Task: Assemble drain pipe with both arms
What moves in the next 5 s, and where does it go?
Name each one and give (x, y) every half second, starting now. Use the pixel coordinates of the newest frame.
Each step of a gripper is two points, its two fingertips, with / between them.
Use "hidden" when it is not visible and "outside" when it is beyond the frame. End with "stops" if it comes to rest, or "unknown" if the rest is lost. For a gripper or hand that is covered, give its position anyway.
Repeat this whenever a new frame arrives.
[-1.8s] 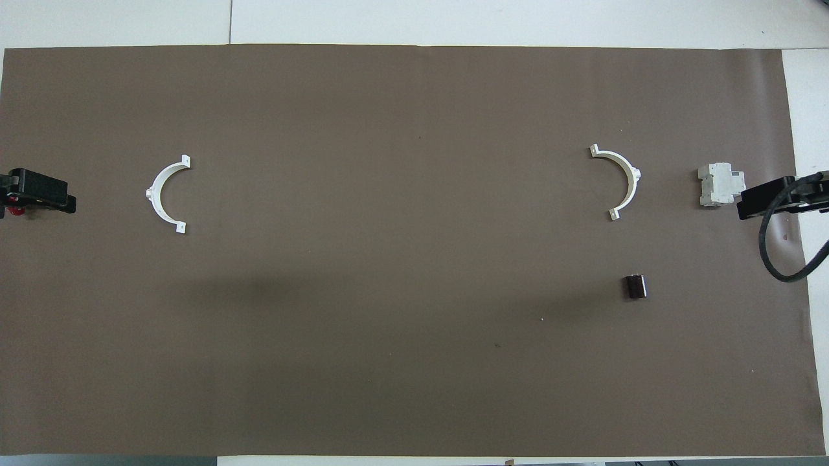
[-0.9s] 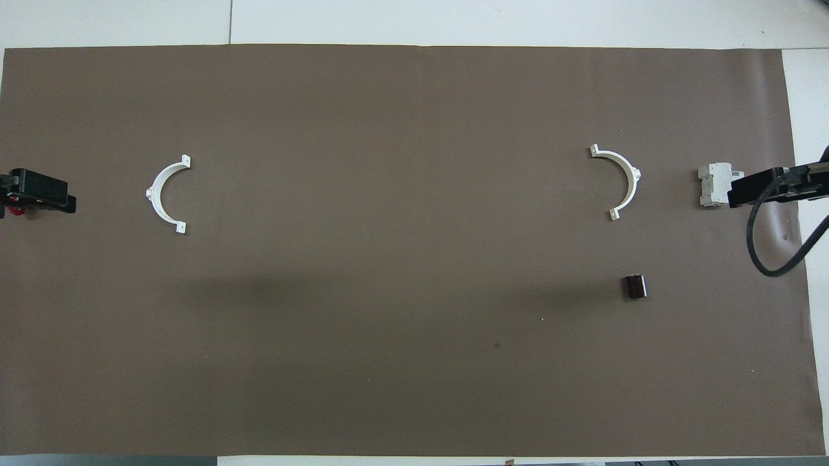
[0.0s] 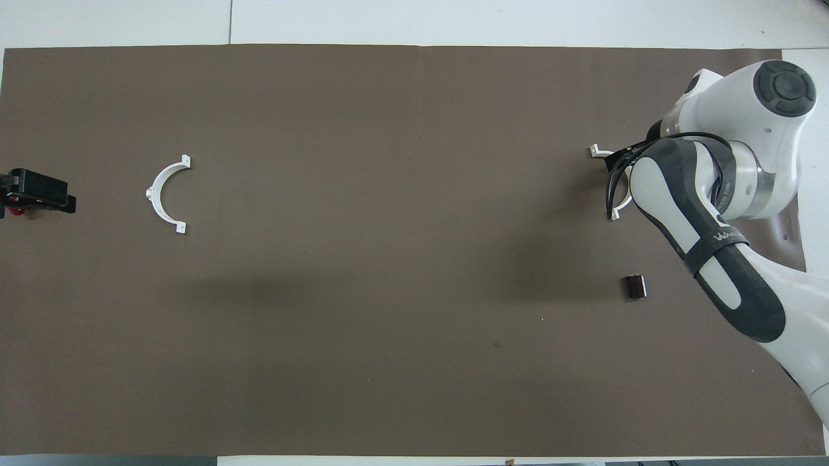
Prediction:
white half-ring pipe clamp: (617, 181) (617, 181) (617, 181) (612, 183) (525, 163) (461, 181) (431, 198) (429, 206) stops
white half-ring pipe clamp: (168, 194) (168, 194) (168, 194) (168, 194) (168, 194) (168, 194) (168, 194) (168, 194) (197, 194) (253, 193) (309, 192)
robot's left gripper: (65, 204)/outside (65, 204)/outside (65, 204)/outside (64, 204)/outside (61, 194)/outside (112, 186)/(55, 189) (158, 181)/(111, 181) (167, 188)/(125, 188) (157, 191)/(147, 191) (188, 183)/(178, 183) (282, 186)/(271, 186)
robot's right gripper: (654, 150)/(612, 164) (640, 165)/(611, 175) (642, 170)/(617, 179) (632, 174)/(623, 178) (558, 156)/(547, 158) (455, 188)/(444, 187) (447, 203)/(438, 203) (457, 201)/(433, 200) (551, 155)/(497, 149) (750, 176)/(675, 173) (770, 201)/(696, 200)

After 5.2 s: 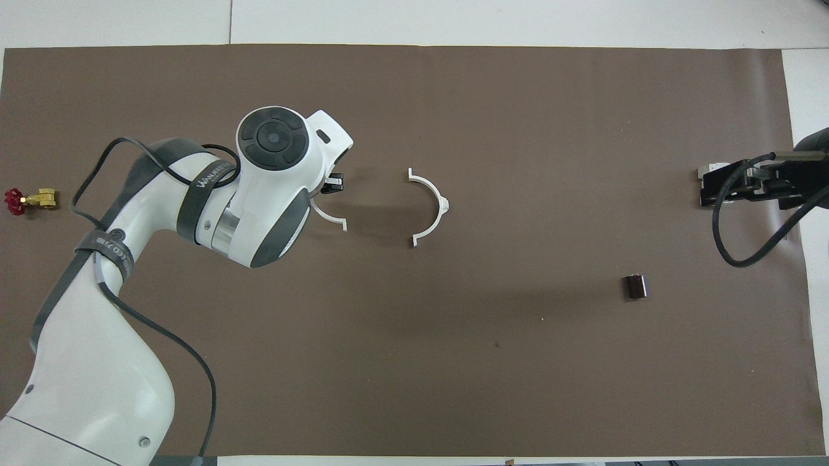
white half-ring pipe clamp: (328, 192) (362, 190) (379, 195) (386, 203) stops
robot's left gripper: (310, 188)/(299, 188) (353, 185)/(343, 184) (367, 192)/(357, 191) (375, 199)/(365, 199) (380, 202)/(371, 201) (380, 201)/(370, 200) (381, 200)/(371, 199) (397, 202)/(357, 198) (379, 189)/(332, 187) (270, 175)/(216, 180) (168, 178)/(110, 185)

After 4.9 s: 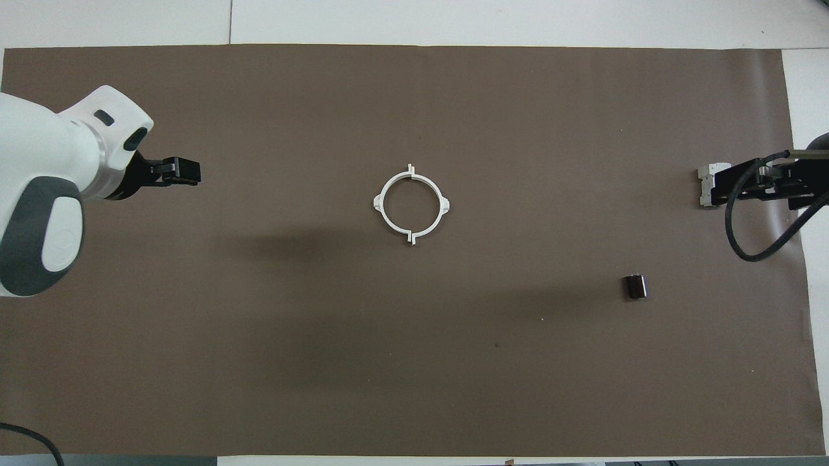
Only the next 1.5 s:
robot's left gripper: (189, 177)/(132, 183) (102, 179)/(38, 185) (60, 177)/outside (61, 188)/outside

